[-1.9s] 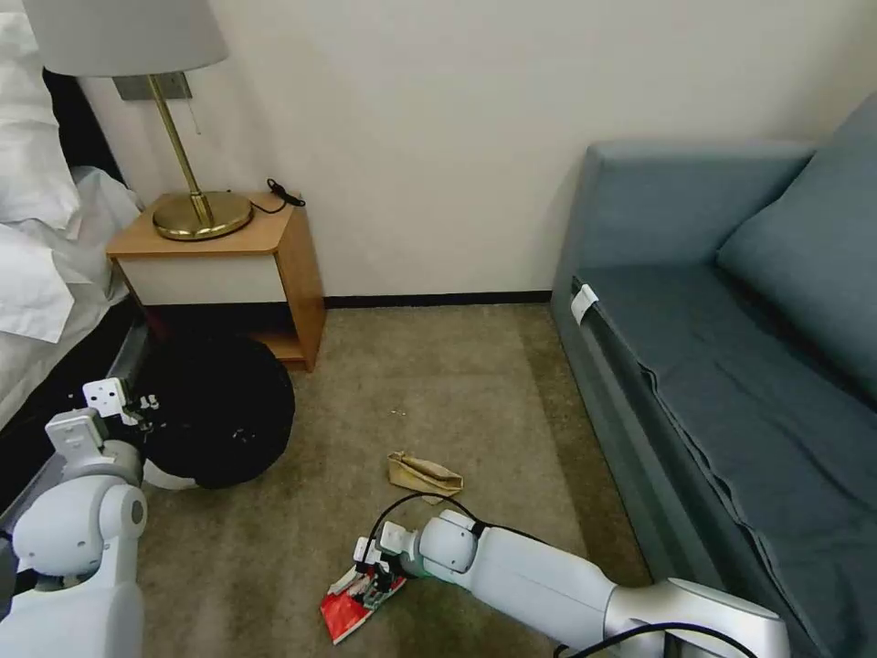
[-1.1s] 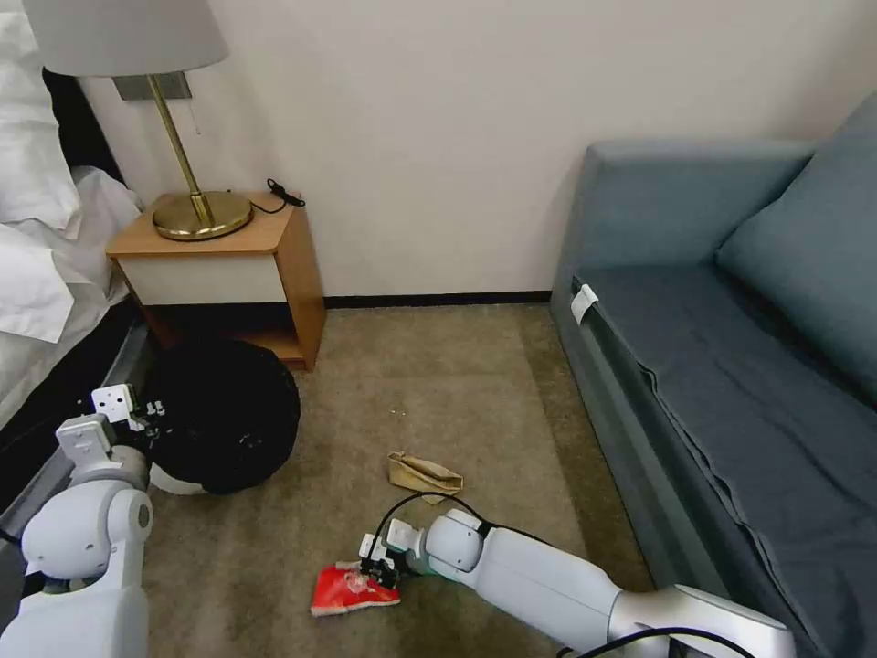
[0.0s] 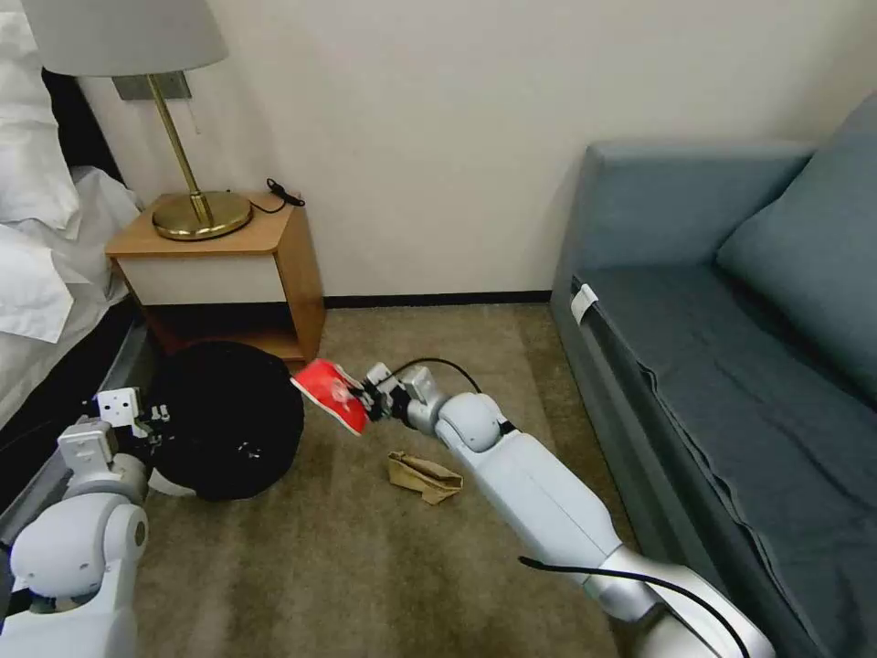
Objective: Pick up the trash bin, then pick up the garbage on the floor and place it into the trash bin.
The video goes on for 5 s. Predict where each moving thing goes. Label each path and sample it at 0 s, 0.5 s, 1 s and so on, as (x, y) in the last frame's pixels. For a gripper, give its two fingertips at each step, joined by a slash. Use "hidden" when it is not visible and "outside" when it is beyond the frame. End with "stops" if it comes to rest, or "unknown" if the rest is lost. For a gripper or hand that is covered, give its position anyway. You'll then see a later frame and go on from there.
white trash bin with black liner: (223, 421) (238, 425) (244, 422) (246, 425) (233, 421) (222, 420) (218, 424) (214, 428) (218, 432) (223, 440) (231, 441)
red snack packet: (333, 396) (251, 373) (247, 407) (255, 422) (246, 423) (236, 422) (233, 425) (229, 429) (233, 435) (237, 441) (245, 442)
crumpled brown paper bag: (425, 477) (425, 477) (425, 477) (425, 477) (425, 477) (425, 477) (425, 477) (425, 477) (422, 478) (415, 476) (358, 444)
robot's left gripper: (157, 396)/(161, 396) (169, 399)/(173, 399) (175, 395)/(179, 395) (181, 398)/(185, 398) (163, 397)/(167, 396) (147, 396)/(151, 396) (146, 401)/(150, 400) (140, 405)/(144, 404) (145, 409)/(150, 408) (152, 418)/(156, 417) (156, 425)/(160, 424)
robot's right gripper: (348, 386)/(348, 387) (269, 370)/(269, 371) (274, 394)/(266, 401) (295, 386)/(264, 414) (380, 388)/(348, 424) (420, 440)/(397, 480) (439, 461)/(417, 501) (447, 465)/(426, 502) (438, 477)/(428, 495) (430, 481)/(430, 481) (398, 403)/(398, 403)

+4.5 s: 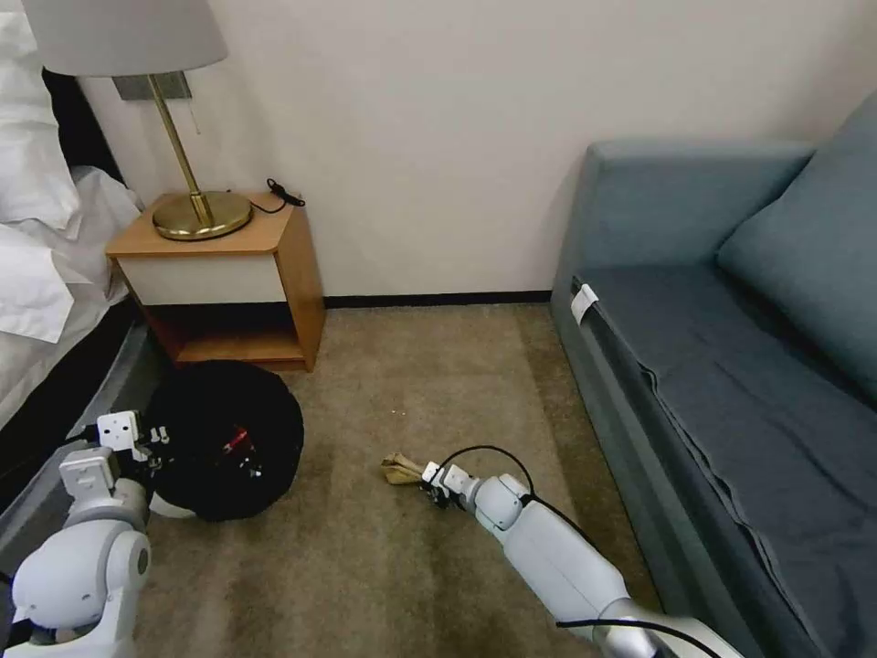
white trash bin with black liner: (223, 440) (231, 441) (239, 441) (254, 440) (262, 443) (273, 448) (251, 444) (240, 457) (230, 470) (236, 470) (243, 470)
red snack packet: (237, 441) (245, 442) (253, 442) (265, 443) hidden hidden hidden hidden hidden hidden (279, 462)
crumpled brown paper bag: (415, 476) (358, 444) (301, 412) (258, 400) (271, 413) (295, 440) (279, 428) (262, 437) (244, 447) (251, 446) (259, 444)
robot's left gripper: (152, 418)/(156, 417) (156, 425)/(160, 424) (165, 423)/(170, 422) (187, 420)/(191, 419) (197, 422)/(200, 422) (206, 429)/(209, 428) (177, 440)/(180, 438) (167, 470)/(169, 466) (119, 504)/(146, 476) (42, 502)/(102, 455) (71, 400)/(151, 386)
robot's right gripper: (430, 481)/(430, 481) (398, 403)/(398, 403) (318, 393)/(318, 393) (281, 422)/(280, 422) (300, 425)/(286, 440) (330, 393)/(291, 426) (387, 361)/(341, 387) (400, 362)/(353, 383) (399, 368)/(352, 390) (396, 375)/(348, 396) (435, 377)/(390, 378)

